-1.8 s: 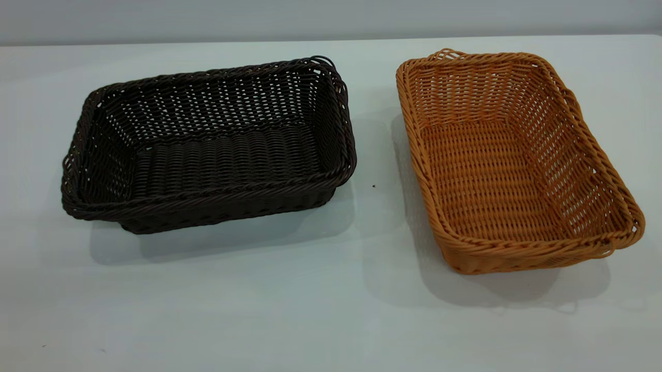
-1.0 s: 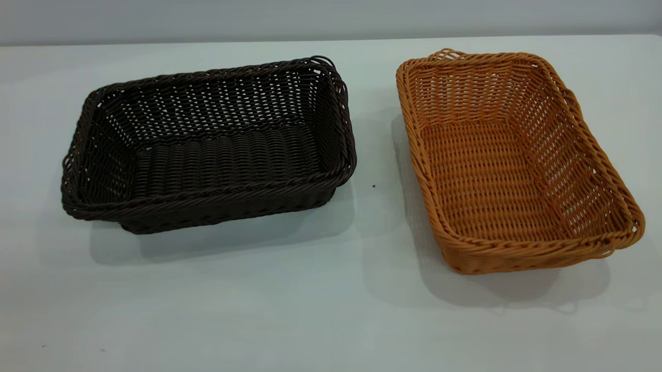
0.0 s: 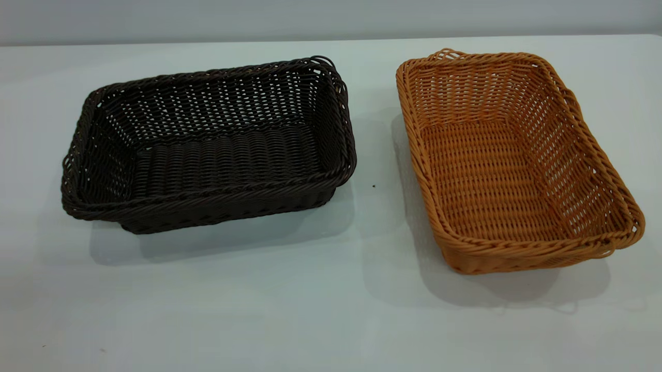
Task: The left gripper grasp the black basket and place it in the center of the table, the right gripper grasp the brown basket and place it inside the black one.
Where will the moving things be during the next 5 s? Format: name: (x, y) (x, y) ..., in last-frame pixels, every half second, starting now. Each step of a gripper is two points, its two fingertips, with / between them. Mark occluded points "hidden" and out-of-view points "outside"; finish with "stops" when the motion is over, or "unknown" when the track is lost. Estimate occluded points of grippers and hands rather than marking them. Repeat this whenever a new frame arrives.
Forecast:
black wicker basket: (211, 146) (211, 146) (211, 146) (211, 146) (211, 146) (211, 146) (211, 146) (211, 146) (218, 145) (241, 150) (290, 172)
brown wicker basket: (512, 161) (512, 161) (512, 161) (512, 161) (512, 161) (512, 161) (512, 161) (513, 160) (501, 157) (491, 103) (490, 18)
robot's left gripper: outside outside outside outside outside outside outside/(25, 87) (67, 135)/(115, 133) (105, 168)/(134, 167) (121, 163)/(128, 163) (184, 169)/(190, 169)
robot's right gripper: outside outside (650, 106)/outside (473, 152)/(508, 216) (455, 228)/(482, 284) (481, 236)/(505, 283) (482, 243)/(505, 285) (484, 243)/(507, 286) (502, 254)/(516, 278) (516, 204)/(520, 210) (539, 74)/(542, 79)

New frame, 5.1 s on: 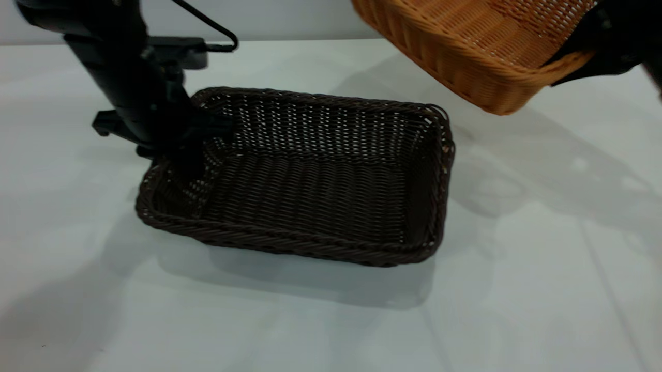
black wicker basket: (301, 176) (321, 175) (321, 176) (319, 176) (313, 177) (302, 178) (291, 179) (278, 184) (274, 186) (285, 188) (300, 190)
brown wicker basket: (483, 16) (479, 6) (474, 21) (371, 80) (319, 108) (306, 110) (295, 111) (269, 108) (240, 105) (258, 122) (289, 146)
robot's left gripper: (191, 172)/(197, 172) (208, 170)/(218, 171) (121, 94)/(162, 108) outside outside outside outside outside outside stops
robot's right gripper: (547, 72)/(551, 77) (571, 37)/(576, 41) (588, 50)/(593, 54) (480, 88)/(486, 91) (440, 154)/(446, 156) (435, 159)/(441, 162) (434, 165)/(441, 168) (406, 157)/(413, 163) (382, 144)/(389, 150) (373, 175)/(380, 180) (424, 202)/(431, 205)

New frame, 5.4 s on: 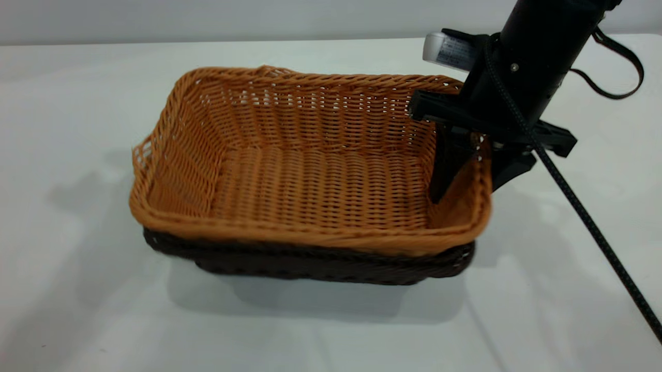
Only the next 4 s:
black wicker basket: (312, 192) (335, 198) stops
brown wicker basket: (314, 165) (335, 175) stops
robot's right gripper: (439, 198)/(465, 203) (435, 142)/(478, 145) (500, 90)/(547, 84) outside outside outside outside outside outside

